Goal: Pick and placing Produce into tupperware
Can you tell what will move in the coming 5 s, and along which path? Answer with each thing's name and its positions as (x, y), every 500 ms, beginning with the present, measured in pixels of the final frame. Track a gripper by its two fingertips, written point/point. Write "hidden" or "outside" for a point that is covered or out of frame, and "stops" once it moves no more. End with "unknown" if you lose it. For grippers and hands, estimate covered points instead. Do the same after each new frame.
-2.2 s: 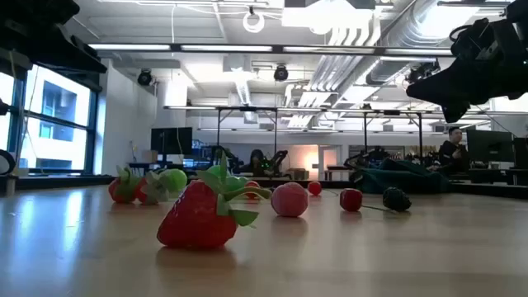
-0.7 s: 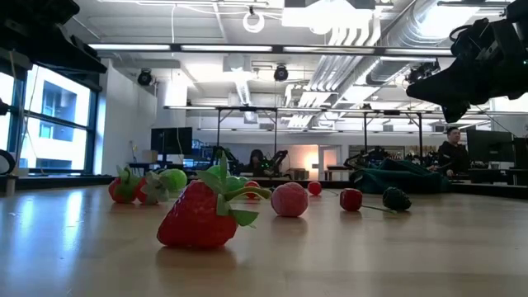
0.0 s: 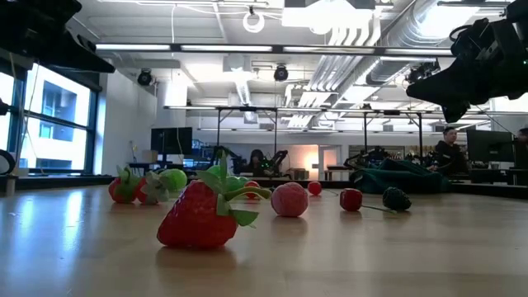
clear plastic container: hidden hidden hidden hidden hidden hidden hidden hidden hidden (480, 174) (440, 175)
robot's left gripper: (116, 73)/(116, 73) (128, 39)/(128, 39) (131, 10)/(131, 10) outside outside (148, 19)/(148, 19) (145, 15)/(145, 15) (154, 17)/(154, 17) (155, 21)/(154, 21) (156, 22)/(155, 22) (158, 24)/(158, 24)
robot's right gripper: (407, 92)/(406, 93) (406, 88)/(405, 90) (405, 56)/(404, 59) outside outside outside outside outside outside (426, 185)/(427, 184) (353, 169)/(355, 169)

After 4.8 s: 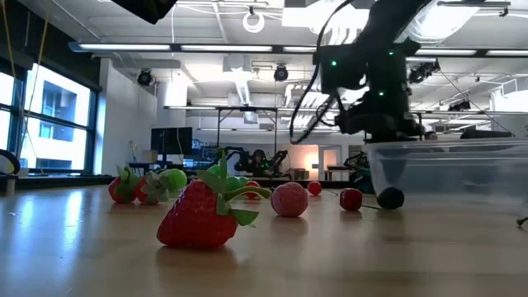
clear plastic container: (452, 176) (421, 175) (390, 174) (362, 174) (339, 173) (320, 172) stops
robot's left gripper: (157, 24)/(157, 24) (159, 25)/(159, 25) (159, 25)/(159, 25) (159, 25)/(159, 25) (159, 24)/(159, 24) (162, 26)/(162, 26) (163, 22)/(163, 22) outside (153, 45)/(153, 45) (167, 101)/(167, 101) (179, 114)/(179, 114)
robot's right gripper: (389, 182)/(390, 182) (337, 167)/(338, 167) (336, 163)/(337, 164) (310, 152)/(312, 153) (288, 161)/(290, 162) (263, 139)/(265, 141) (272, 99)/(274, 100) (293, 33)/(294, 34) (342, 5)/(343, 6) (388, 9)/(389, 12) (428, 13)/(425, 15)

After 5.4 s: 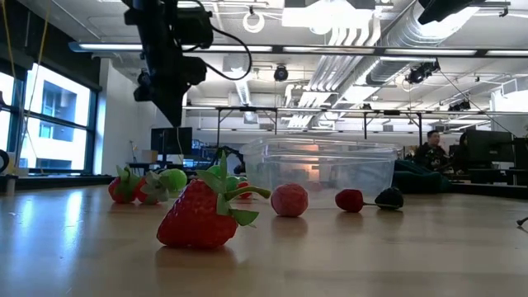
robot's left gripper: (178, 127)/(178, 126) (177, 128)/(177, 128) (174, 128)/(174, 128) (166, 130)/(166, 130) (174, 147)/(174, 147) (176, 158)/(177, 158) (168, 158)/(181, 158) (156, 167)/(186, 167) (156, 178)/(188, 178) (155, 184)/(187, 185) (159, 184)/(184, 185)

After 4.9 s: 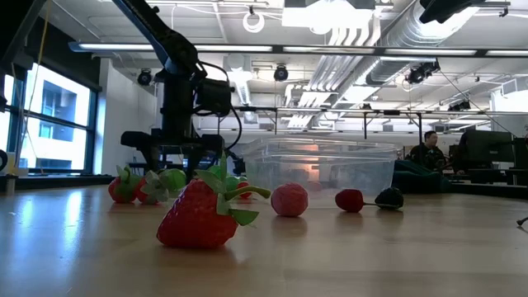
light green lime: (173, 181) (172, 181) (174, 181) (179, 181) (183, 181) (198, 163) (226, 151) (255, 150) (285, 149) (295, 152) (293, 158)
robot's left gripper: (159, 184)/(186, 185) (158, 184)/(185, 185) (164, 184)/(186, 185) (177, 184)/(189, 184) (185, 184)/(187, 184) (198, 175)/(198, 171) (250, 104)/(246, 94) (293, 60)/(283, 54) (308, 132)/(292, 130) (306, 163)/(288, 164) (304, 164)/(285, 165)

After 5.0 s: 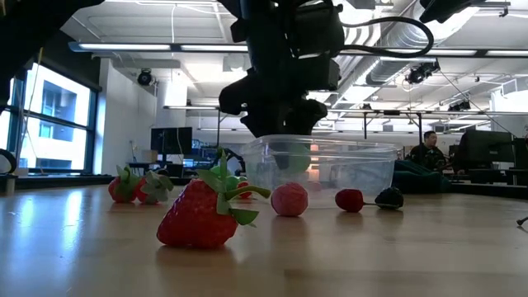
clear plastic container: (320, 172) (320, 172) (320, 172) (319, 172) (315, 172) (313, 172) (313, 172) (309, 172) (304, 172) stops
light green lime: (293, 158) (290, 159) (291, 159) (290, 163) (287, 169) (285, 171) (285, 171) (283, 175) (279, 181) stops
robot's left gripper: (304, 164)/(285, 165) (300, 165)/(280, 165) (300, 165)/(282, 166) (303, 166)/(285, 167) (297, 175)/(278, 177) (295, 175)/(277, 178) (295, 175)/(277, 177) (295, 175)/(275, 177) (291, 167)/(267, 164) (271, 109)/(269, 97) (227, 116)/(250, 111)

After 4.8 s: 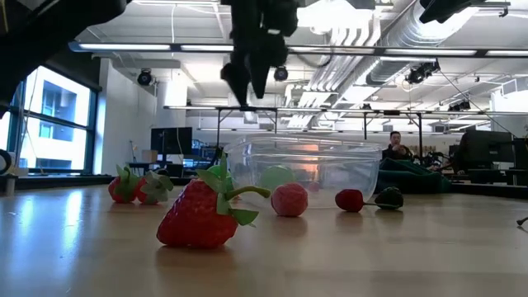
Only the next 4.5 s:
round green fruit: (218, 177) (218, 177) (218, 177) (218, 177) (218, 177) (218, 177) (218, 177) (218, 177) (224, 160) (250, 114)
robot's left gripper: (241, 106)/(257, 97) (206, 134)/(236, 132) (203, 156)/(236, 157) (200, 169)/(232, 170) (201, 175)/(234, 177) (201, 176)/(231, 179) (205, 176)/(226, 179) (204, 176)/(226, 179) (209, 162)/(229, 165) (240, 111)/(254, 107)

